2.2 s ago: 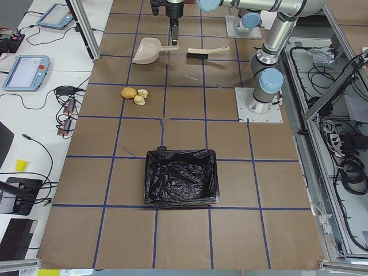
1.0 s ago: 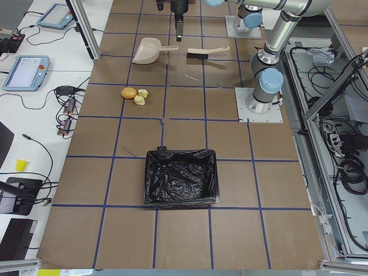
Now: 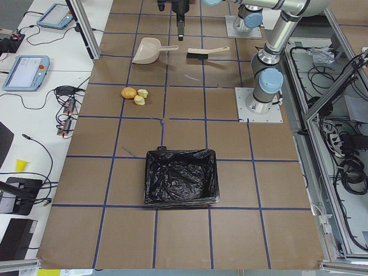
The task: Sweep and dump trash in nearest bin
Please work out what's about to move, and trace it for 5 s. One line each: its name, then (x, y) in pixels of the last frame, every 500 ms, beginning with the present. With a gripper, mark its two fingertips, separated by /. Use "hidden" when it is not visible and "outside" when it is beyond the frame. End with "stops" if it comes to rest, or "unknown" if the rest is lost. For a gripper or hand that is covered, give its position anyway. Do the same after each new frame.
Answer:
beige dustpan: (149, 51) (149, 51) (149, 51) (149, 51) (149, 50) (149, 49) (149, 48) (146, 48) (139, 48) (139, 65) (139, 81)
robot's left gripper: (181, 41)/(180, 30) (178, 46)/(179, 35) (174, 49)/(177, 39) (173, 50)/(175, 40) (173, 52)/(176, 42) (173, 52)/(176, 45) (173, 51)/(175, 47) (169, 47)/(171, 44) (162, 50)/(164, 46) (156, 63)/(159, 60) (158, 84)/(162, 81)
robot's right gripper: (168, 0)/outside (168, 1)/outside outside outside outside outside outside outside (176, 6)/outside (184, 20)/(184, 13) (193, 34)/(193, 27)

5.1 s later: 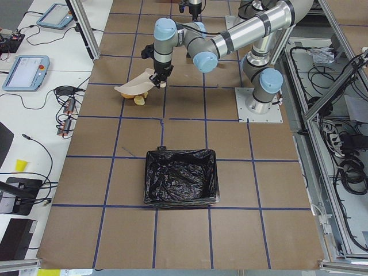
beige dustpan: (139, 84) (142, 100) (146, 115) (146, 118) (145, 118) stops
robot's left gripper: (159, 88)/(163, 84) (165, 110)/(170, 106) (164, 124)/(170, 121) (161, 131)/(167, 128) (157, 131)/(163, 128) stops
robot's right gripper: (194, 36)/(195, 29) (204, 43)/(205, 36) (209, 47)/(210, 39) (213, 46)/(214, 39) (213, 50)/(214, 42) (214, 54)/(215, 46) (218, 56)/(218, 47) (218, 56)/(218, 48) (217, 56)/(217, 48) (217, 56)/(217, 48) (216, 54)/(216, 52)

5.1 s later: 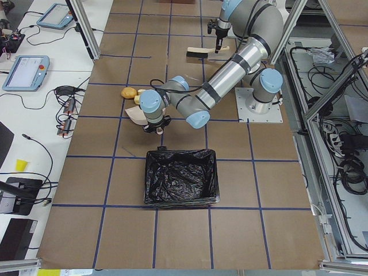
beige hand brush with black bristles: (204, 52) (198, 49) (180, 51) (160, 54) (151, 60) (145, 66) (143, 70) (142, 74) (141, 78) (142, 82) (142, 86)
robot's right gripper: (215, 54)/(216, 52) (210, 52)/(210, 50) (196, 48)/(196, 45) (173, 55)/(174, 53) (162, 61)/(163, 58) (158, 68)/(159, 65) (158, 78)/(158, 76) (157, 80)/(157, 78) (154, 79)/(154, 76) (152, 79)/(152, 77) (155, 84)/(155, 82)

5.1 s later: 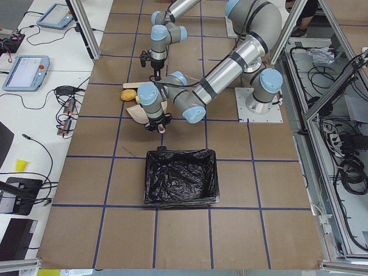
beige dustpan: (145, 113) (145, 113) (145, 113) (145, 113) (145, 113) (144, 113) (141, 113) (139, 113) (136, 112) (134, 112) (129, 114)
beige hand brush with black bristles: (143, 86) (149, 86) (156, 86) (163, 86) (155, 81) (146, 75) (148, 64) (153, 59) (158, 57) (164, 55) (168, 53)
orange-brown bread roll: (129, 95) (130, 99) (131, 103) (133, 107) (132, 107) (131, 107) (129, 109) (126, 110) (122, 110) (118, 110) (111, 114)
yellow food chunk: (140, 100) (141, 104) (142, 108) (143, 111) (142, 111) (141, 111) (139, 112) (136, 113) (133, 113) (130, 113) (124, 116)
robot's left gripper: (159, 131)/(164, 128) (159, 131)/(165, 128) (159, 131)/(164, 128) (159, 131)/(164, 128) (159, 130)/(165, 127) (159, 129)/(164, 126) (157, 130)/(162, 127) (155, 130)/(160, 127) (151, 128)/(156, 125) (150, 129)/(155, 125) (147, 129)/(152, 125)
robot's right gripper: (156, 86)/(156, 83) (164, 93)/(164, 90) (174, 99)/(173, 96) (172, 96)/(171, 93) (166, 87)/(166, 84) (160, 77)/(160, 75) (160, 63)/(161, 61) (170, 57)/(170, 55) (172, 57)/(173, 54) (176, 55)/(176, 52) (181, 52)/(182, 49)

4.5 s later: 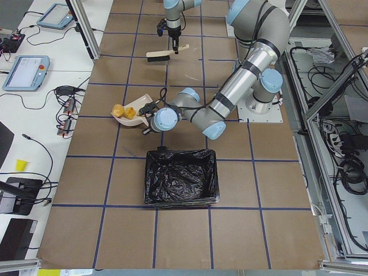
beige dustpan: (133, 112) (128, 115) (130, 120) (143, 132) (158, 144) (179, 151) (199, 159) (207, 163) (209, 165) (211, 168) (212, 171)
beige hand brush with black bristles: (164, 55) (169, 53) (175, 51) (183, 49) (190, 47) (193, 48) (196, 49) (197, 49) stops
orange-brown bread roll: (118, 110) (111, 114) (111, 122) (125, 138) (140, 152) (162, 162) (185, 171) (194, 176) (195, 178) (196, 180) (191, 183)
yellow food chunk: (142, 112) (137, 114) (139, 119) (152, 130) (166, 140) (185, 147) (204, 153) (212, 157) (214, 159) (217, 161) (216, 163)
yellow food chunk: (129, 113) (123, 116) (124, 123) (138, 136) (153, 148) (174, 156) (196, 164) (204, 168) (206, 170) (207, 172) (204, 175)
robot's left gripper: (150, 129)/(155, 126) (147, 129)/(152, 125) (150, 139)/(155, 135) (168, 150)/(172, 144) (196, 160)/(199, 153) (230, 172)/(231, 165) (244, 169)/(245, 162) (244, 168)/(245, 161) (245, 170)/(246, 162) (250, 172)/(251, 164) (252, 174)/(253, 167)
robot's right gripper: (176, 55)/(177, 52) (181, 52)/(182, 49) (186, 52)/(186, 50) (194, 50)/(194, 48) (202, 49)/(203, 46) (207, 48)/(206, 46) (209, 49)/(209, 46) stops

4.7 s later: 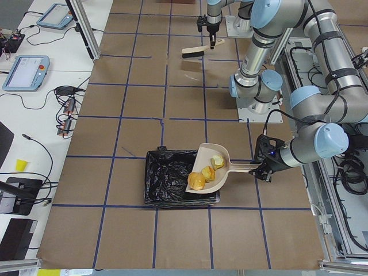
beige dustpan: (212, 168) (212, 172) (213, 176) (214, 179) (216, 181) (216, 183) (213, 182) (208, 178) (203, 173) (189, 153) (168, 128)
orange-brown bread roll: (197, 181) (188, 184) (180, 187) (171, 190) (163, 191) stops
yellow food chunk: (217, 162) (215, 164) (213, 167) (204, 168) (190, 167) stops
yellow food chunk: (208, 173) (202, 176) (197, 178) (186, 174) (171, 165) stops
robot's left gripper: (250, 172)/(251, 165) (252, 176)/(254, 169) (249, 180)/(251, 172) (250, 180)/(252, 172) (251, 181)/(253, 173) (246, 179)/(249, 171) (244, 178)/(248, 171) (243, 174)/(247, 167) (230, 157)/(235, 152) (213, 138)/(219, 133) (187, 117)/(194, 113)
robot's right gripper: (211, 50)/(211, 48) (209, 51)/(209, 48) (207, 51)/(207, 49) (207, 53)/(207, 50) (207, 53)/(207, 49) (205, 53)/(204, 45) (197, 45)/(197, 36) (187, 34)/(189, 25) (176, 16)/(178, 7) (170, 0)/outside outside

